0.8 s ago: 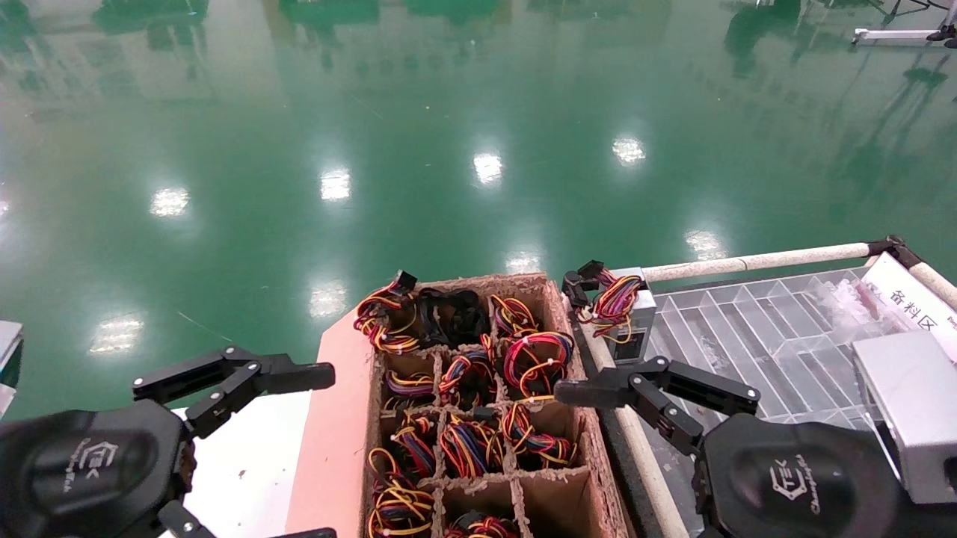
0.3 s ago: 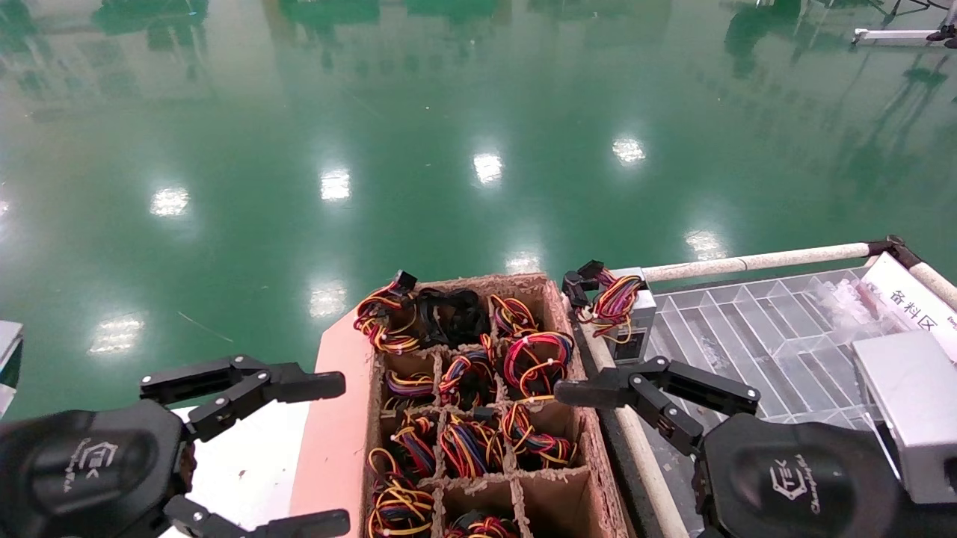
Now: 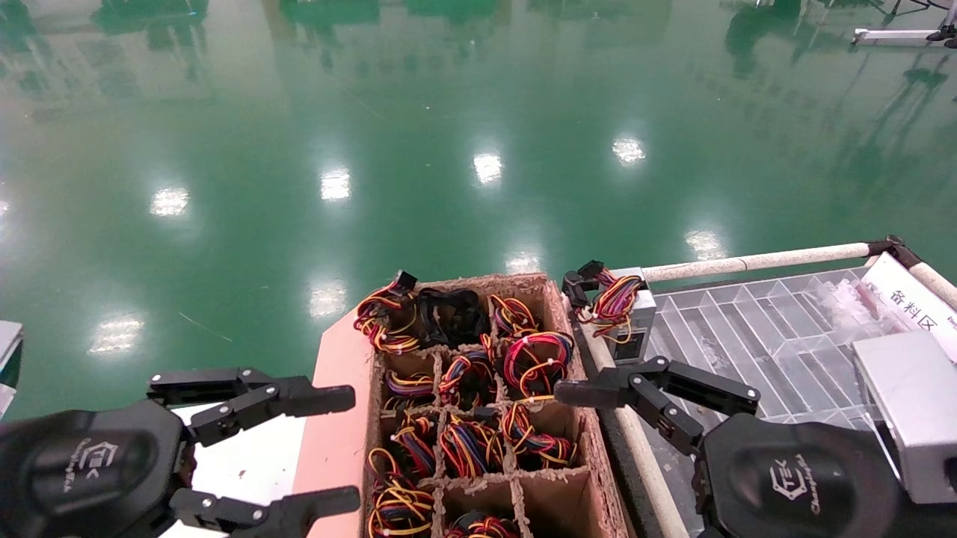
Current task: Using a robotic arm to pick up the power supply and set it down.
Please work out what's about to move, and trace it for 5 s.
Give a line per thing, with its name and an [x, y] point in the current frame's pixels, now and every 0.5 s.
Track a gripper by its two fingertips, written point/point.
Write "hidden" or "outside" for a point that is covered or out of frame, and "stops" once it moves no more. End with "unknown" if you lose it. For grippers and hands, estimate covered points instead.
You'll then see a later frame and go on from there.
grey power supply with coloured cables: [535, 371] [535, 371] [535, 371] [535, 371] [535, 371] [535, 371] [535, 371] [541, 357] [576, 291] [611, 224] [640, 206]
robot's left gripper: [346, 498]/[348, 388] [359, 458]/[359, 416] [361, 441]/[361, 431] [361, 446]/[360, 426] [355, 474]/[355, 403] [338, 513]/[342, 379] [327, 531]/[333, 370] stops
robot's right gripper: outside/[565, 418] outside/[565, 418] [561, 512]/[573, 393] [577, 403]/[603, 340] [564, 374]/[587, 321] [544, 365]/[561, 321] [546, 358]/[555, 335] [549, 338]/[552, 331] [552, 244]/[554, 241] [611, 103]/[614, 98] [718, 76]/[722, 71]

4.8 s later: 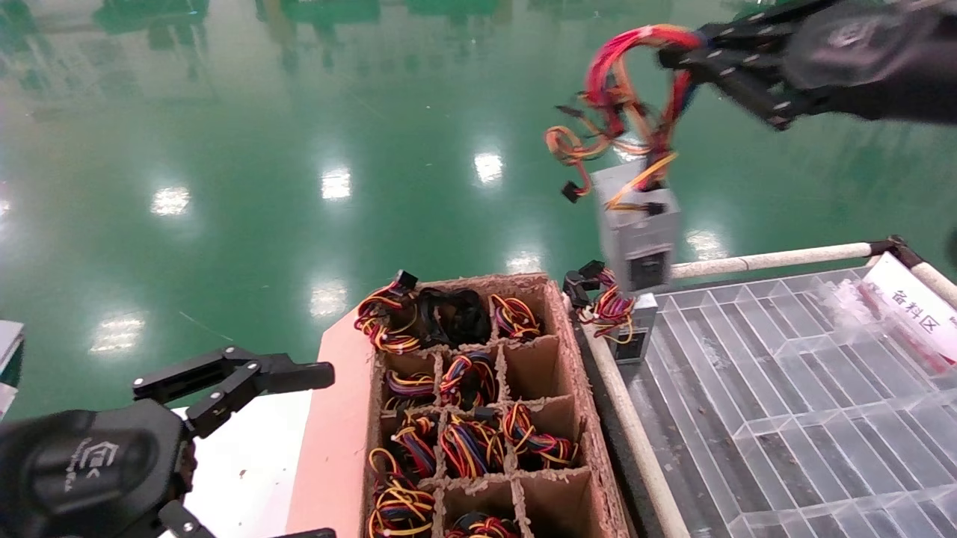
grey power supply with coloured cables: [632, 184] [650, 240] [668, 295] [644, 320] [649, 331] [661, 345] [659, 353] [655, 360] [651, 367] [648, 374] [648, 374]
robot's right gripper: [676, 70]/[679, 64] [750, 126]/[753, 121] [713, 201]/[715, 197] [670, 236]/[672, 232] [680, 252]/[682, 248] [706, 270]/[708, 266] [711, 275]/[715, 270] [703, 274]/[715, 256] [685, 261]/[711, 223] [670, 269]/[700, 220] [642, 301]/[670, 241]

